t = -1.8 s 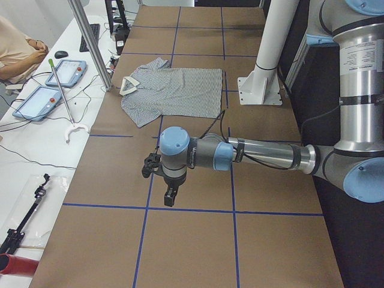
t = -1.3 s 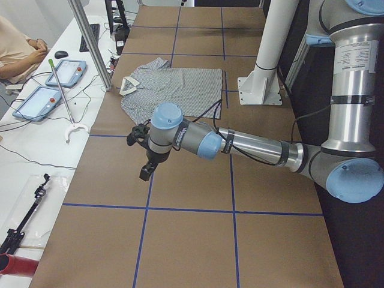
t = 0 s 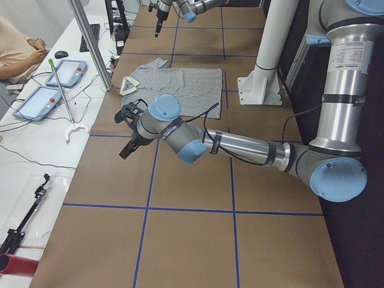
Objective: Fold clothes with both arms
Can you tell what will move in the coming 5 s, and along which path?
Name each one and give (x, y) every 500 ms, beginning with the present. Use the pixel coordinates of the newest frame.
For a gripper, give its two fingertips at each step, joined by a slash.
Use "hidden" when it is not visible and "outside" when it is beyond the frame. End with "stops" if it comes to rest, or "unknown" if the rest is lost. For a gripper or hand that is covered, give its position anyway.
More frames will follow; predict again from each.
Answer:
robot's left gripper: (124, 156)/(139, 141) (124, 156)/(139, 141) (124, 156)/(139, 141) (124, 156)/(139, 141) (124, 156)/(139, 142) (124, 156)/(140, 142) (125, 156)/(140, 141) (125, 157)/(140, 142) (125, 157)/(140, 142) (125, 155)/(140, 140) (133, 150)/(146, 136)
robot's right gripper: (156, 35)/(157, 31) (155, 53)/(155, 49) (157, 58)/(158, 55) (158, 59)/(159, 55) (158, 59)/(159, 56) (159, 59)/(159, 58) (155, 57)/(155, 56) (149, 62)/(149, 62) (149, 72)/(149, 71) (147, 72)/(149, 65) (148, 46)/(148, 40)

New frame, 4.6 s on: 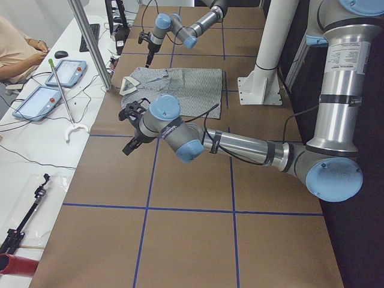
robot's left gripper: (127, 152)/(142, 138) (133, 148)/(144, 134) (134, 134)/(137, 126) (139, 127)/(140, 120) (140, 128)/(141, 121) (140, 129)/(141, 124) (141, 125)/(141, 125) (140, 112)/(140, 111) (146, 95)/(146, 95) (151, 95)/(151, 90) (155, 94)/(158, 83)
robot's right gripper: (146, 67)/(149, 59) (150, 38)/(149, 32) (158, 21)/(156, 16) (160, 20)/(157, 15) (160, 20)/(158, 15) (160, 20)/(158, 15) (160, 20)/(158, 15) (160, 20)/(158, 15) (160, 20)/(158, 15) (160, 19)/(158, 15) (162, 24)/(161, 20)

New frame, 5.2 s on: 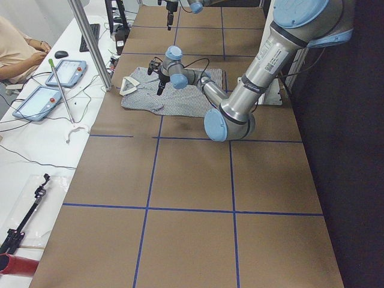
robot's left gripper: (158, 95)/(162, 84) (179, 100)/(182, 88) (204, 110)/(205, 99) (213, 117)/(213, 110) (216, 119)/(216, 112) (217, 118)/(217, 114) (218, 117)/(217, 115) (218, 115)/(218, 114) stops
robot's right gripper: (168, 30)/(167, 26) (194, 47)/(194, 42) (210, 57)/(211, 53) (213, 59)/(214, 55) (214, 60)/(214, 56) (214, 60)/(215, 56) (215, 61)/(215, 57) (218, 64)/(219, 61) (217, 69)/(218, 66) (215, 70)/(216, 67) (215, 70)/(216, 68)

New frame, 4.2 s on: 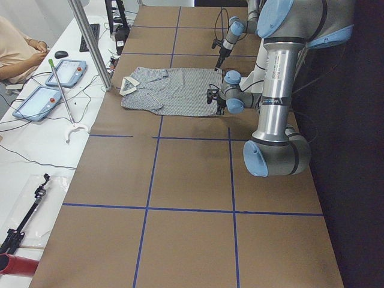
striped polo shirt: (173, 92) (173, 92) (173, 92) (173, 92) (173, 92) (177, 89) (182, 86) (181, 88) (180, 91) stops
robot's left gripper: (218, 114)/(218, 114) (218, 114)/(218, 113) (218, 113)/(218, 113) (218, 113)/(218, 113) (218, 113)/(218, 113) (219, 107)/(219, 107) (231, 81)/(231, 81) (225, 70)/(225, 70) (195, 80)/(195, 80) (172, 92)/(172, 91) (157, 106)/(157, 106)
robot's right gripper: (215, 70)/(216, 67) (215, 70)/(216, 68) (215, 70)/(216, 68) (217, 71)/(217, 68) (217, 70)/(217, 69) (218, 64)/(218, 64) (223, 43)/(223, 43) (222, 34)/(222, 34) (197, 41)/(197, 41) (176, 50)/(176, 50) (167, 59)/(167, 59)

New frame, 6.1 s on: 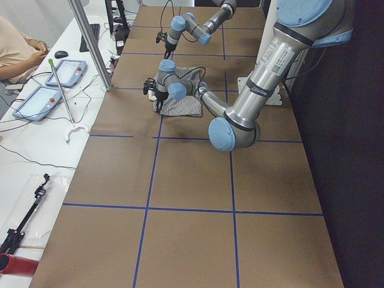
striped polo shirt: (176, 92) (176, 92) (176, 92) (176, 92) (176, 92) (176, 92) (176, 92) (176, 92) (176, 92) (172, 96) (168, 99)
robot's left gripper: (158, 112)/(158, 112) (159, 112)/(159, 112) (160, 112)/(160, 111) (161, 112)/(162, 106) (174, 112)/(177, 101) (194, 114)/(194, 105) (195, 117)/(195, 111) (197, 115)/(197, 113) (198, 113)/(198, 113) (181, 119)/(181, 119) (152, 125)/(152, 124)
robot's right gripper: (164, 61)/(164, 61) (161, 61)/(161, 61) (161, 61)/(161, 61) (159, 63)/(160, 58) (161, 58)/(161, 50) stops

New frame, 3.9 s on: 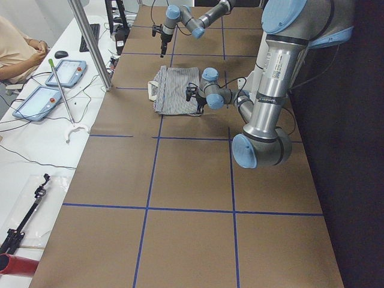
striped polo shirt: (176, 91) (173, 95) (169, 99) (164, 102) (158, 106) (157, 107) (157, 107) (157, 107) (157, 107) (158, 106) (164, 101)
robot's left gripper: (198, 113)/(198, 113) (184, 117)/(184, 117) (156, 125)/(156, 124) (131, 128)/(131, 128) (128, 131)/(131, 126) (128, 130)/(135, 119) stops
robot's right gripper: (161, 57)/(162, 49) (161, 57)/(162, 49) (162, 57)/(162, 49) (161, 57)/(162, 49) (159, 59)/(161, 52) (152, 73)/(157, 69) (154, 81)/(159, 79) (155, 83)/(158, 81) (153, 85)/(157, 83) (155, 83)/(155, 82) (165, 77)/(165, 77)

